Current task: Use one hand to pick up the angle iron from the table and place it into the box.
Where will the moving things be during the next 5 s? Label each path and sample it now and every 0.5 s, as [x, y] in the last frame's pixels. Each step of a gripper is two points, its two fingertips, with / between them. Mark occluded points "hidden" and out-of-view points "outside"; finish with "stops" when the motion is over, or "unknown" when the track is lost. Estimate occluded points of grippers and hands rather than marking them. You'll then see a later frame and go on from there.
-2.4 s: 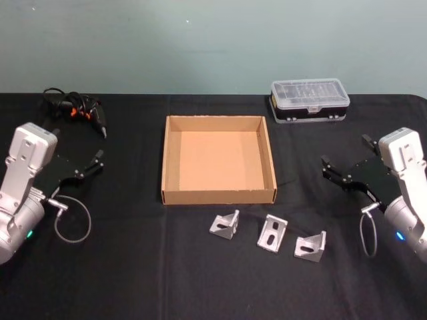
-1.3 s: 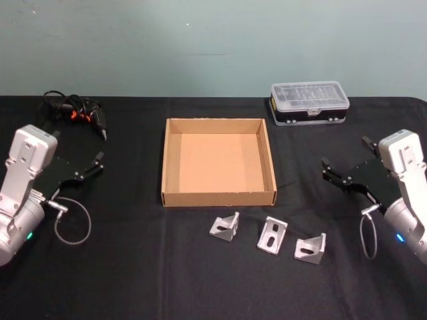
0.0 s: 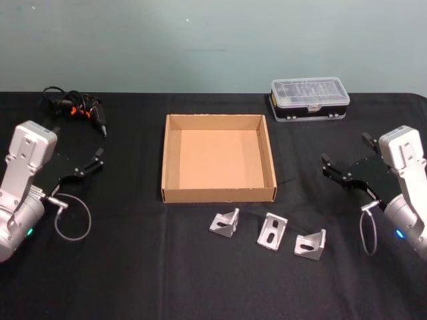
robot's right gripper: [326, 159]/[364, 138] [326, 159]/[364, 139] [326, 159]/[364, 139] [326, 159]/[364, 139] [326, 159]/[364, 139] [326, 159]/[364, 139] [326, 159]/[365, 139] [330, 174]/[369, 151] [326, 213]/[359, 182] [317, 249]/[342, 212] [310, 251]/[334, 216]

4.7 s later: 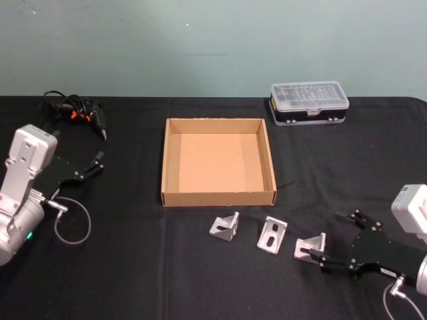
silver metal angle bracket: [310, 247] [310, 247] [310, 247] [310, 247] [310, 247] [312, 243] [312, 244] [316, 245] [320, 224] [303, 196] [272, 174]
robot's right gripper: [315, 251]/[339, 214] [308, 252]/[331, 216] [306, 252]/[329, 218] [305, 253]/[328, 220] [305, 253]/[328, 219] [308, 247]/[324, 224] [312, 242]/[321, 228] [312, 242]/[321, 228] [326, 228]/[336, 215] [302, 182]/[312, 169] [257, 153]/[266, 141]

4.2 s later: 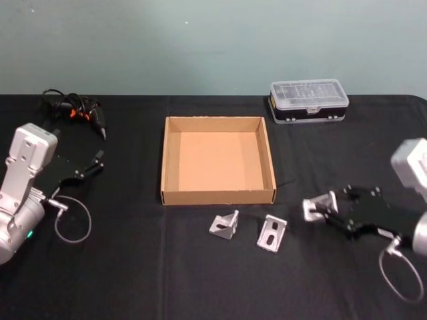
silver metal angle bracket: [320, 207] [289, 186] [257, 164] [231, 148] [231, 155] stops
robot's right gripper: [320, 205]/[330, 192] [281, 165]/[290, 152] [245, 150]/[254, 139] [229, 145]/[238, 136] [228, 151]/[237, 141] [225, 153]/[239, 139] [221, 158]/[244, 134] [223, 159]/[247, 136] [231, 163]/[257, 139] [253, 211]/[278, 184] [265, 243]/[289, 213]

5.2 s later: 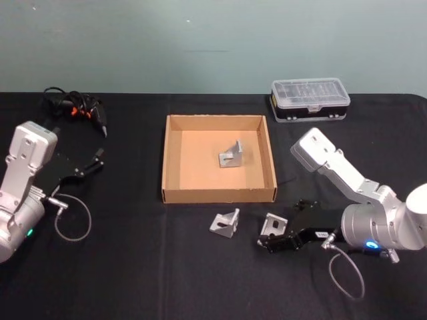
silver metal angle bracket: [272, 233] [272, 234] [272, 235] [272, 235] [270, 232] [257, 202] [229, 153] [213, 151] [207, 153] [206, 159] [206, 159]
robot's right gripper: [264, 241]/[287, 211] [259, 237]/[282, 207] [261, 234]/[280, 210] [268, 227]/[275, 217] [271, 224]/[274, 220] [258, 195]/[261, 191] [228, 145]/[230, 141] [208, 140]/[210, 136] [206, 146]/[209, 142] [202, 149]/[210, 138] [198, 154]/[215, 133]

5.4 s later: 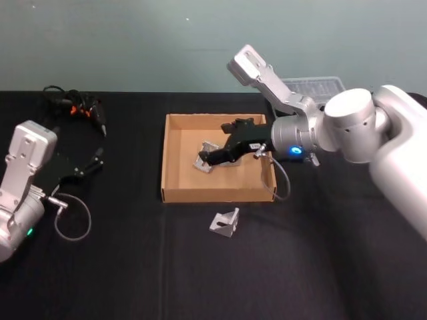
silver metal angle bracket: [225, 225] [225, 225] [225, 225] [225, 225] [225, 225] [225, 225] [225, 224] [225, 219] [226, 211] [230, 194] [234, 177]
robot's right gripper: [204, 158]/[224, 132] [223, 183]/[245, 152] [230, 230]/[251, 196] [224, 234]/[244, 200] [221, 235]/[241, 201] [219, 235]/[238, 202] [220, 231]/[236, 205] [224, 225]/[233, 210] [225, 210]/[235, 194] [245, 172]/[258, 160] [244, 156]/[257, 145]

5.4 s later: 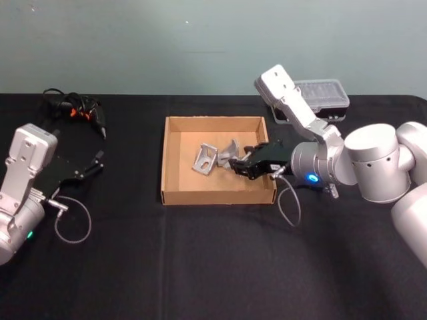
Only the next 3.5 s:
silver metal angle bracket: [238, 163] [235, 167] [234, 171] [234, 176] stops
robot's right gripper: [234, 162]/[246, 151] [230, 165]/[242, 155] [227, 167]/[244, 152] [223, 171]/[250, 148] [228, 166]/[256, 142] [276, 150]/[314, 128] [283, 163]/[320, 142] [282, 163]/[319, 142]

